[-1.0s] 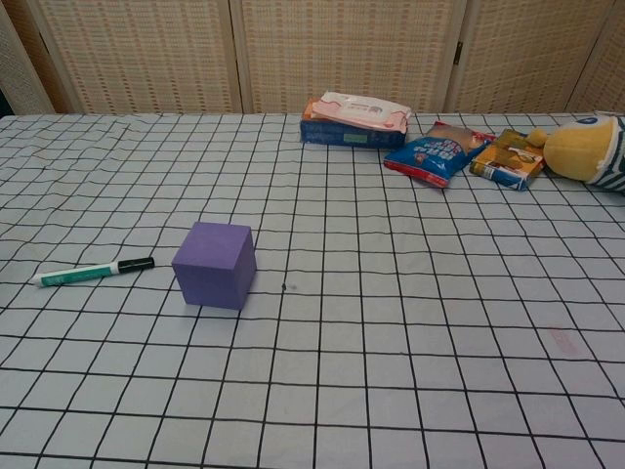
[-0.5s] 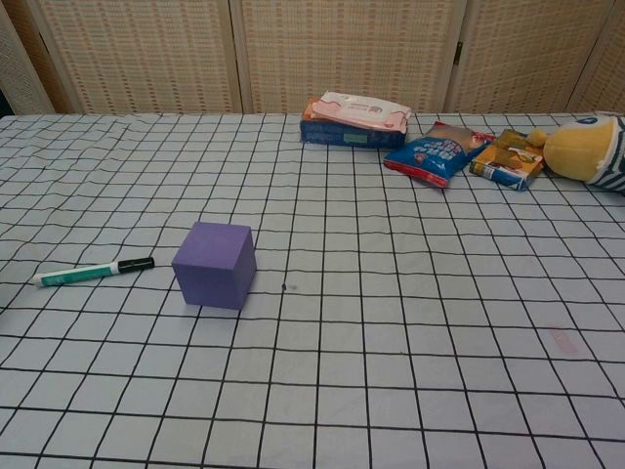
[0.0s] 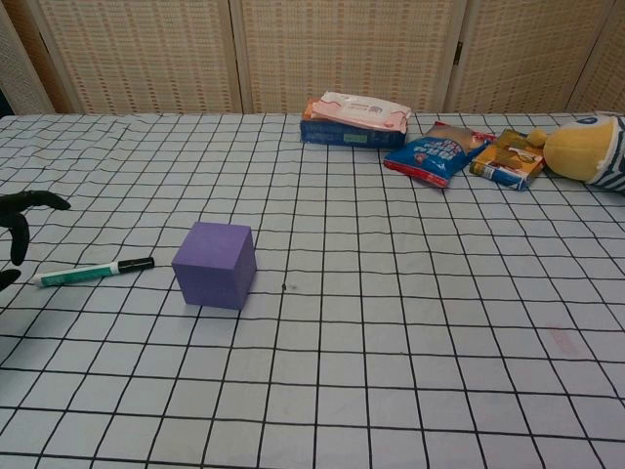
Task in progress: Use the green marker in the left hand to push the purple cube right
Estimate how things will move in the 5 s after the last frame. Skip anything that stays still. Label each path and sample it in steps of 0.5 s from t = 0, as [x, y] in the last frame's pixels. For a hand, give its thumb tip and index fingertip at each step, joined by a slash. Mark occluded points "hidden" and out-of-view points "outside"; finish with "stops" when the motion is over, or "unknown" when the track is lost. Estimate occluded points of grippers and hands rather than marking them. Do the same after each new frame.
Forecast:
green marker with black cap: [94, 272] [94, 272] [94, 272] [93, 273] [86, 279] [77, 269] [83, 254] [119, 260] [159, 266] [201, 262] [237, 260]
purple cube: [215, 265] [215, 265] [215, 265] [215, 265] [215, 265] [215, 265] [215, 265] [224, 264] [254, 263] [295, 263] [330, 261]
silver robot hand with black fingers: [19, 273]/[68, 207] [57, 289]/[95, 246] [74, 287]/[105, 249] [86, 288]/[109, 259] [85, 287]/[98, 269] [79, 276]/[88, 259] [85, 263]/[96, 245] [124, 269]/[137, 251] [166, 275]/[180, 258] [204, 271]/[218, 255] [237, 269]/[251, 254]

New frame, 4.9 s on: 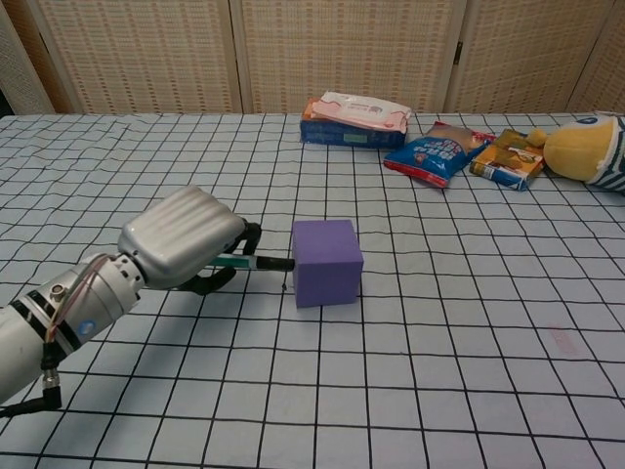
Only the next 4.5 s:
green marker with black cap: [233, 261] [263, 257] [300, 260] [335, 263] [347, 253] [262, 223] [137, 218] [119, 239] [128, 247] [128, 247]
purple cube: [326, 262] [355, 258] [392, 259] [425, 258] [441, 258] stops
silver robot hand with black fingers: [233, 270]/[247, 254] [263, 266]/[275, 250] [300, 267]/[312, 254] [334, 271]/[346, 256] [345, 262]/[357, 247] [265, 231]/[277, 216] [141, 225]/[153, 209] [114, 245]/[134, 217] [103, 253]/[149, 189] outside

